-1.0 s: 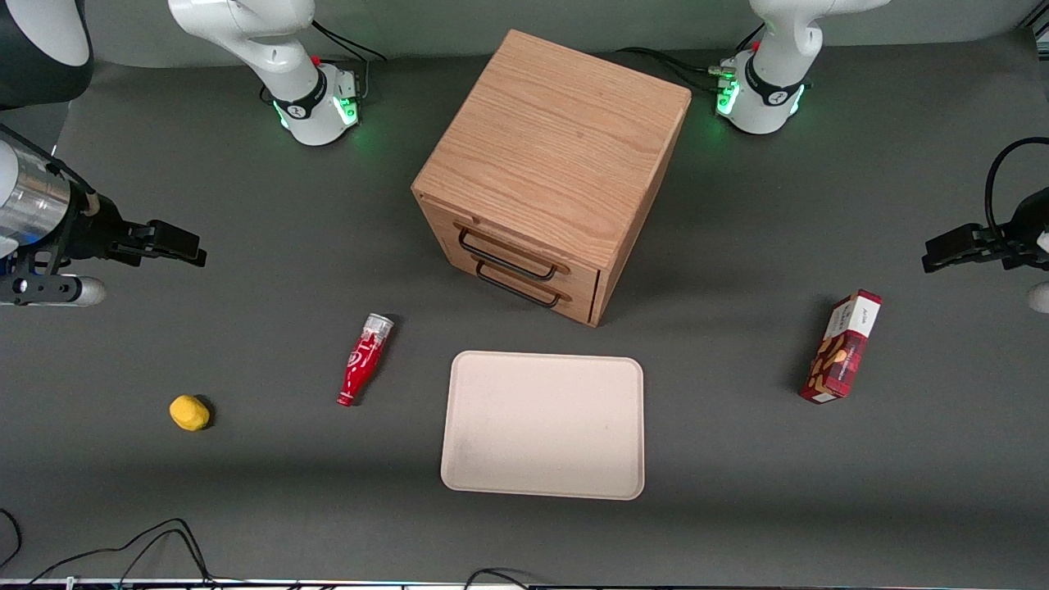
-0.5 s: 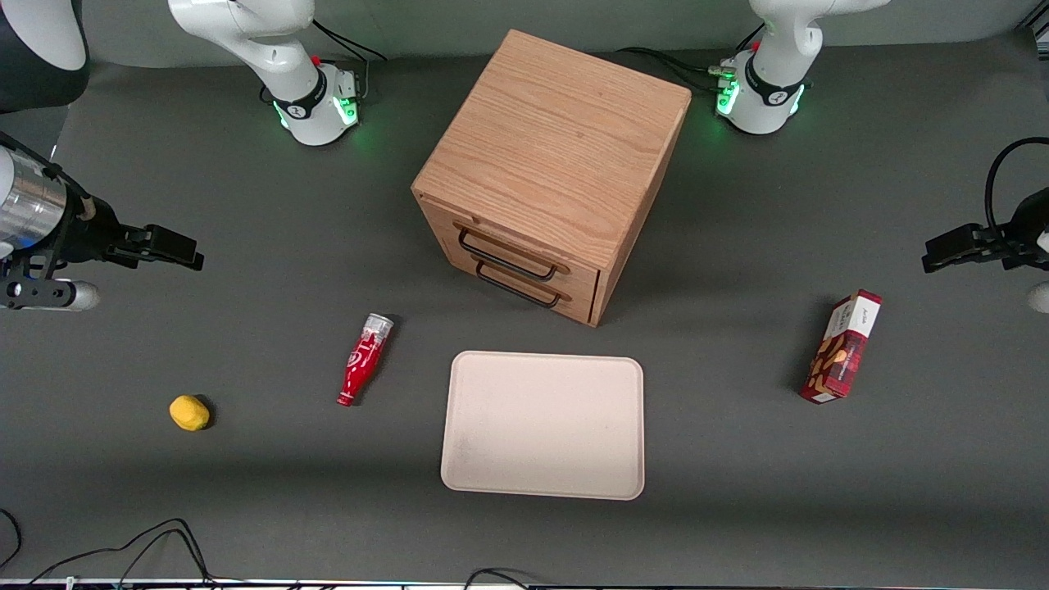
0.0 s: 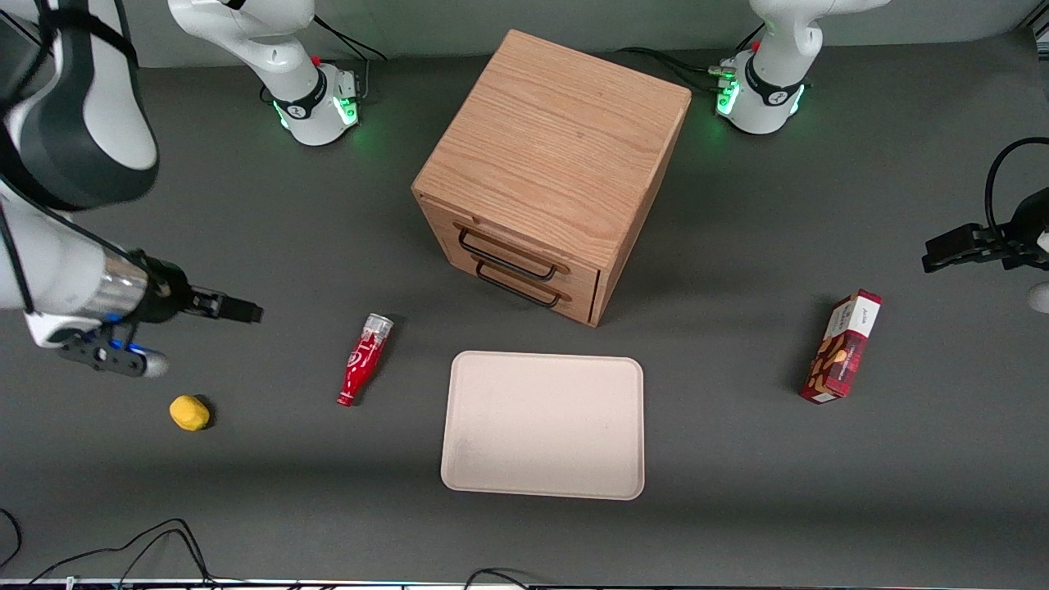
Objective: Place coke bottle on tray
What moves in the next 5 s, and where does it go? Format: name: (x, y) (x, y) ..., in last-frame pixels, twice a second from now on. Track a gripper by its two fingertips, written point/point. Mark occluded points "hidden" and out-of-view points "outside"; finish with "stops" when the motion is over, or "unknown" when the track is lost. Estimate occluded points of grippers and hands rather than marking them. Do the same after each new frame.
red coke bottle: (365, 357) (365, 357) (365, 357) (365, 357) (366, 358) (368, 359) (370, 360) (358, 355) (271, 306) (248, 303) (302, 334)
gripper: (211, 305)/(260, 316) (300, 356)/(340, 372) (329, 347)/(367, 361) (342, 345)/(375, 362) (354, 349)/(385, 368) (365, 354)/(386, 366) (367, 356)/(386, 366) (358, 352)/(377, 363) (268, 300)/(295, 311) (205, 265)/(237, 275) (298, 333)/(329, 340)

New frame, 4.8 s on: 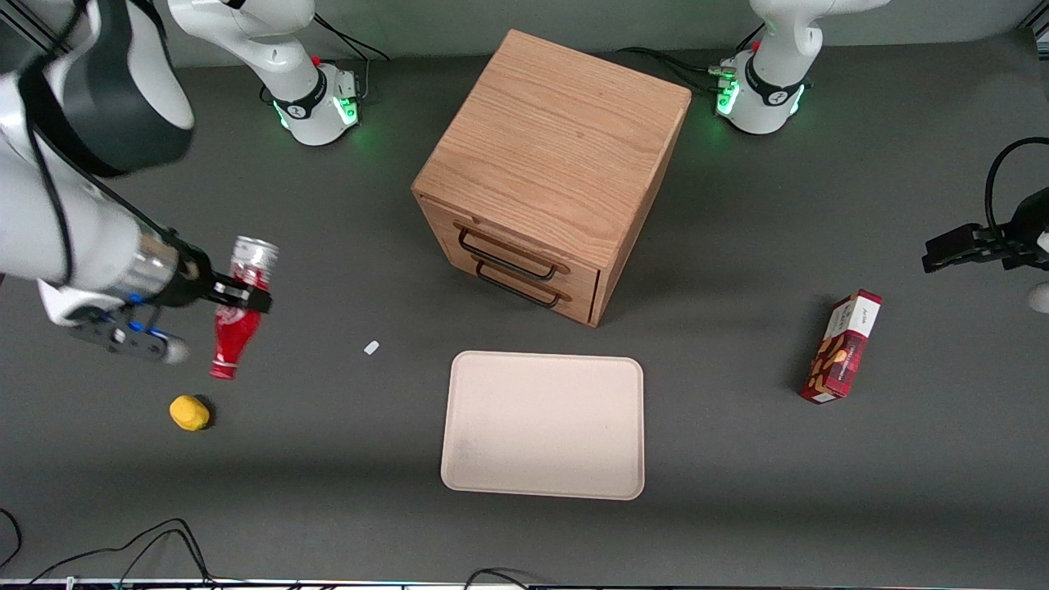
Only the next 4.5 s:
red coke bottle: (241, 305) (365, 363) (472, 413) (465, 425) stops
gripper: (234, 294)/(266, 303) (376, 377)/(406, 382) (464, 405)/(491, 409) (458, 419)/(484, 422) (451, 422)/(487, 425) (447, 425)/(490, 429) (404, 402)/(453, 407) (283, 318)/(337, 322) (137, 262)/(197, 262) (123, 253)/(185, 253)

